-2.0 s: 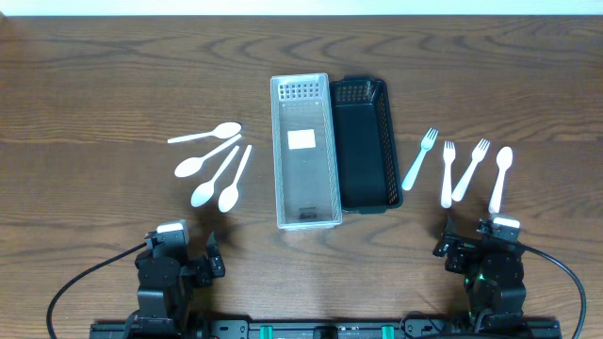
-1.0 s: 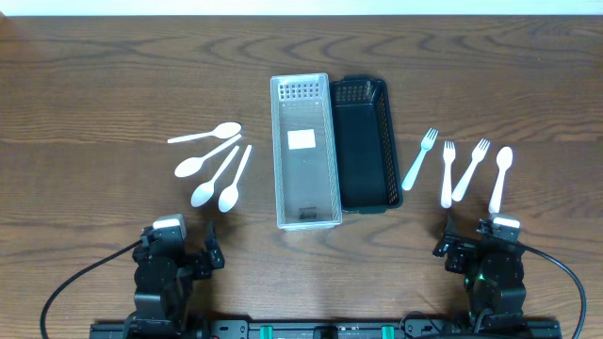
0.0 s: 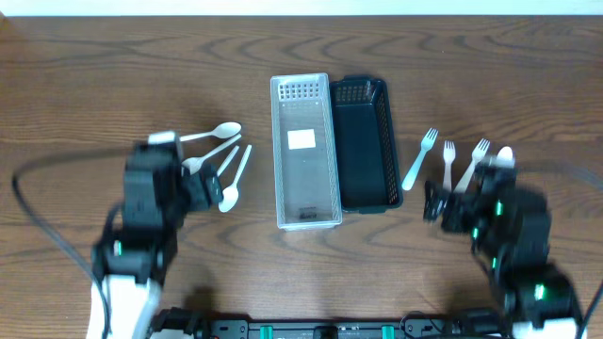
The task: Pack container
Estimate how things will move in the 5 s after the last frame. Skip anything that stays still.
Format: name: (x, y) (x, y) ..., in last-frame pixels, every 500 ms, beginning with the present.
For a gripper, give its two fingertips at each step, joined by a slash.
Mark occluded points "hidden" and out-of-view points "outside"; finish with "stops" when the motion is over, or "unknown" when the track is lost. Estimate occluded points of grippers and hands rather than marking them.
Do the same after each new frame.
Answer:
black plastic basket: (365, 144) (365, 144) (365, 144) (365, 144) (365, 144) (365, 144) (368, 144) (380, 145) stops
white plastic fork: (471, 169) (471, 169) (471, 169) (471, 169) (470, 172) (406, 142) (364, 144) (375, 155) stops
white plastic spoon: (500, 179) (500, 179) (500, 179) (500, 179) (500, 179) (500, 179) (500, 179) (500, 179) (500, 179) (500, 180) (480, 155)
robot's left gripper: (161, 173)/(211, 165) (154, 141)/(204, 134) stops
robot's right gripper: (428, 180)/(476, 185) (469, 128)/(506, 145) (467, 156)/(495, 169) (465, 161)/(483, 170) (472, 170)/(473, 170) (409, 115)/(410, 115) (352, 144)/(375, 145) (498, 123)/(539, 142) (493, 163)/(526, 180) (488, 176)/(506, 186) (496, 161)/(500, 163)

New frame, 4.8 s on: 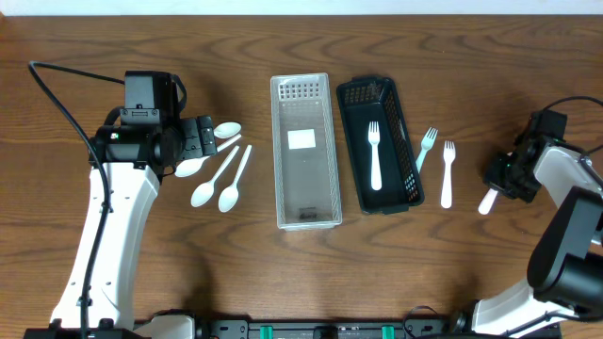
white plastic spoon: (498, 183) (451, 113) (386, 134) (360, 142) stops
white plastic fork: (448, 174) (448, 174) (448, 174) (449, 174) (451, 174) (452, 174) (460, 166) (417, 139) (366, 126) (360, 137) (360, 137)
robot's right gripper: (495, 183)/(499, 185) (436, 118)/(440, 119) (361, 142)/(387, 140) (470, 105)/(511, 118) (449, 152)/(482, 162) (446, 171)/(467, 174) (456, 178)/(461, 179) (418, 119)/(422, 119) (354, 137)/(381, 131) (443, 104)/(473, 114) (420, 140)/(444, 150)

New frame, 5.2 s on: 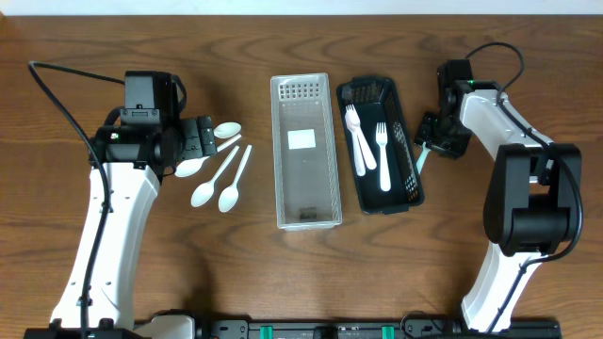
light teal plastic fork: (420, 159) (424, 159) (434, 162) (414, 102) (359, 148) (367, 152) (374, 156) (378, 158) stops
white plastic spoon: (235, 181) (235, 181) (235, 181) (235, 181) (235, 181) (235, 181) (235, 181) (235, 182) (236, 187) (242, 162) (292, 162)
robot's left gripper: (155, 142)/(204, 135) (155, 142)/(204, 135) (155, 142)/(204, 135) (155, 142)/(204, 135) (155, 142)/(204, 135) (166, 145)/(215, 139) (198, 170)/(234, 170) (226, 180)/(249, 186) (233, 190)/(236, 191) (234, 175)/(235, 175) (295, 148)/(300, 148)
robot's right gripper: (421, 144)/(440, 152) (424, 150)/(437, 155) (437, 158)/(437, 159) (402, 84)/(403, 84) (346, 129)/(373, 126) (468, 81)/(519, 96) (510, 100)/(556, 126) (509, 101)/(555, 127) stops

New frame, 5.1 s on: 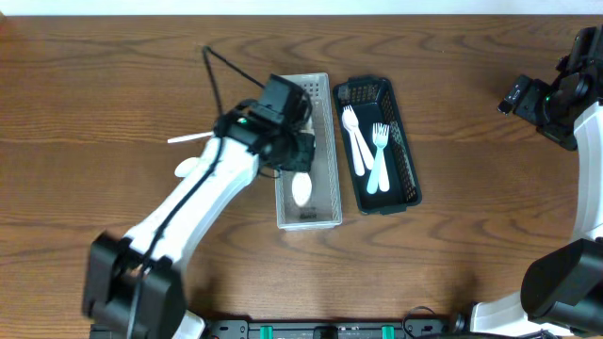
white plastic spoon: (304, 164) (310, 176) stops
white plastic spoon: hidden (214, 178) (214, 178) (230, 176) (258, 172) (286, 168) (295, 168) stops
white plastic spoon: (205, 157) (205, 157) (205, 157) (205, 157) (205, 157) (205, 157) (205, 157) (205, 157) (211, 161) (219, 163) (235, 159)
robot's left gripper: (295, 155)/(310, 157) (217, 149)/(253, 155) (198, 165)/(222, 174) (212, 179)/(215, 180) (224, 184)/(225, 185) (299, 139)/(304, 140) (237, 142)/(278, 149) (195, 137)/(217, 150) (205, 153)/(221, 165) (212, 178)/(212, 178) (248, 144)/(249, 144)

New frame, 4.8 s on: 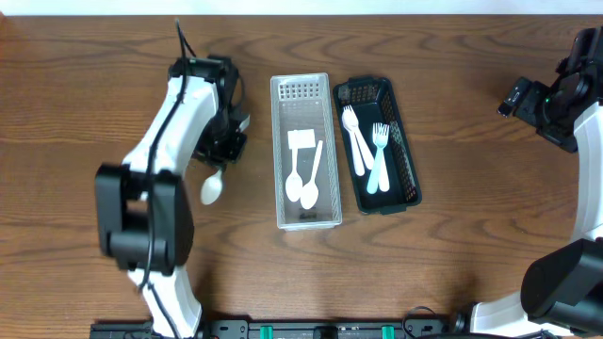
white plastic spoon: (223, 163) (253, 154) (282, 145) (305, 137) stops
white plastic spoon: hidden hidden hidden (207, 134) (209, 134) (211, 134) (223, 130) (277, 110) (314, 160) stops
robot's left gripper: (222, 168)/(223, 168) (290, 120)/(300, 121) (273, 124)/(301, 127) (187, 105)/(214, 114) (201, 128)/(215, 142) (202, 141)/(203, 142) (210, 133)/(211, 133) (278, 116)/(279, 117) (287, 129)/(309, 130) (254, 104)/(280, 103) (241, 123)/(269, 124)
robot's right gripper: (507, 108)/(553, 134) (505, 111)/(551, 137) (505, 112)/(551, 138) (505, 112)/(551, 138) (505, 111)/(551, 138) (505, 112)/(551, 138) (505, 112)/(551, 138) (505, 112)/(551, 138) (503, 114)/(549, 135) (458, 160)/(461, 161) (405, 177)/(405, 177)

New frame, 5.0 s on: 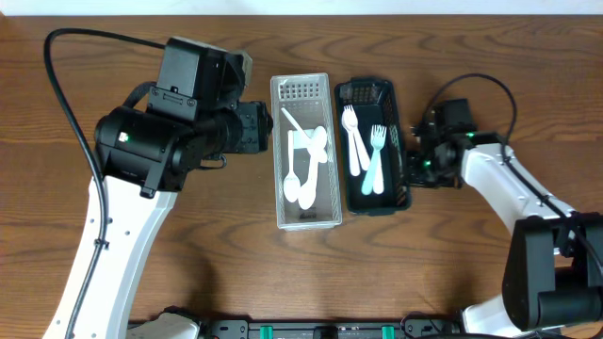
robot's left gripper: (241, 123)/(269, 124) (216, 126)/(246, 130) (83, 211)/(162, 216) (53, 276)/(133, 275) stops
robot's right gripper: (405, 177)/(405, 177) (435, 126)/(435, 126) (509, 122)/(531, 121) (527, 205)/outside (516, 214)/(597, 207) (526, 210)/outside (516, 210)/(590, 218) (472, 215)/(532, 221) (452, 217)/(506, 223) (443, 218)/(493, 224) (438, 221)/(487, 227)

